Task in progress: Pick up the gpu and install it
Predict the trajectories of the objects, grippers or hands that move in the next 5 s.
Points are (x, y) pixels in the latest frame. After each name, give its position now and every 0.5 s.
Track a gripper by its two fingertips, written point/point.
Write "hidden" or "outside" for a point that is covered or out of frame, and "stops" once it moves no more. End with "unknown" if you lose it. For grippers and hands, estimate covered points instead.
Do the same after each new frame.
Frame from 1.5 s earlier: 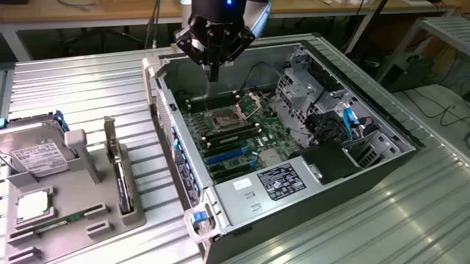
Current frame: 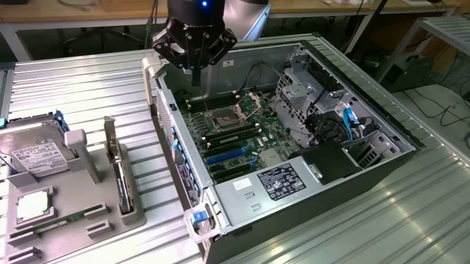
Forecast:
gripper: (195, 82)/(195, 82) (189, 84)/(189, 84) (182, 85)/(182, 85) (176, 87)/(175, 87) (170, 88)/(170, 88) (165, 89)/(164, 90) (159, 91)/(159, 91) (153, 92)/(153, 92) (147, 94)/(147, 94) (140, 95)/(140, 95) (132, 97)/(132, 97)

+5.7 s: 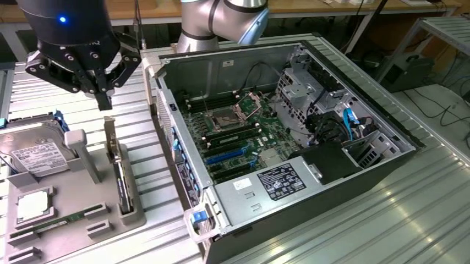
gripper: (110, 105)/(109, 105) (99, 109)/(98, 109) (95, 111)/(94, 111) (95, 111)/(94, 111) (95, 111)/(94, 111) (100, 110)/(89, 112) (107, 108)/(81, 112) (112, 106)/(74, 112) (112, 106)/(74, 113) (112, 108)/(74, 116) (113, 115)/(74, 123)

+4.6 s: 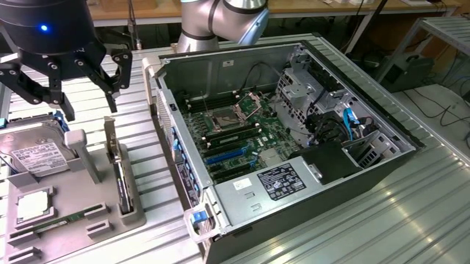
gripper: (112, 109)/(74, 117) (113, 116)/(75, 124) (114, 120)/(76, 128) (116, 122)/(78, 130) (117, 124)/(80, 132) (118, 126)/(80, 134) (118, 127)/(81, 135) (119, 129)/(82, 137) (120, 133)/(84, 140) (120, 135)/(85, 143) (121, 136)/(86, 145)

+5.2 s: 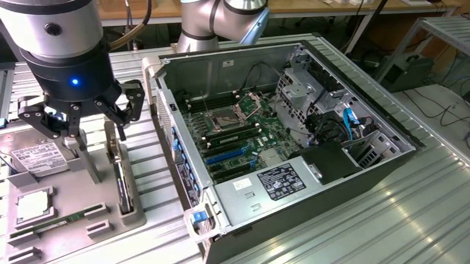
gripper: (121, 137)/(86, 146) (123, 138)/(88, 147) (124, 140)/(90, 149) (124, 142)/(90, 152) (125, 144)/(91, 154) (126, 147)/(93, 157) (127, 152)/(95, 162) (129, 157)/(97, 167) (130, 160)/(98, 170) (131, 164)/(100, 174) (132, 167)/(103, 177)

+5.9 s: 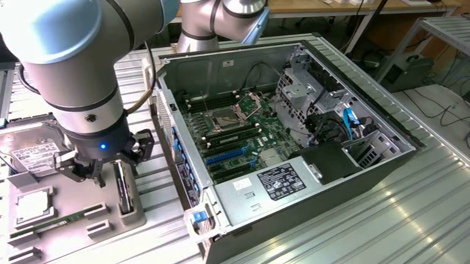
graphics card: (121, 177) (121, 177) (121, 177) (121, 177) (121, 177) (121, 177) (121, 177) (121, 177) (120, 174) (117, 169) (115, 164)
gripper: (134, 173)/(105, 182) (135, 175)/(107, 185) (135, 176)/(107, 186) (135, 177)/(108, 186) (129, 180)/(115, 184) (129, 180)/(115, 184) (127, 180)/(117, 184) (127, 180)/(117, 184) (127, 179)/(117, 183) (125, 174)/(114, 177) (122, 167)/(111, 171)

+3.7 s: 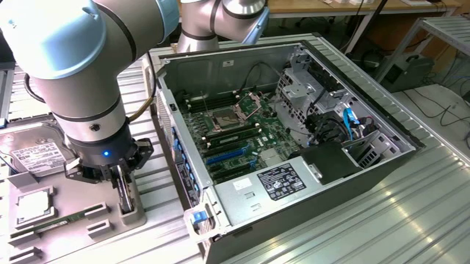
graphics card: (121, 177) (119, 172) (116, 167) (114, 162) (111, 155) (107, 148) (104, 141) (101, 133) (98, 126) (96, 120) (93, 114)
gripper: (127, 180)/(117, 184) (126, 177)/(116, 181) (124, 171)/(113, 175) (121, 165)/(110, 168) (118, 157)/(106, 161) (116, 151)/(104, 155) (113, 143)/(100, 147) (109, 134)/(96, 138) (107, 127)/(92, 130) (104, 120)/(90, 124) (102, 115)/(87, 119)

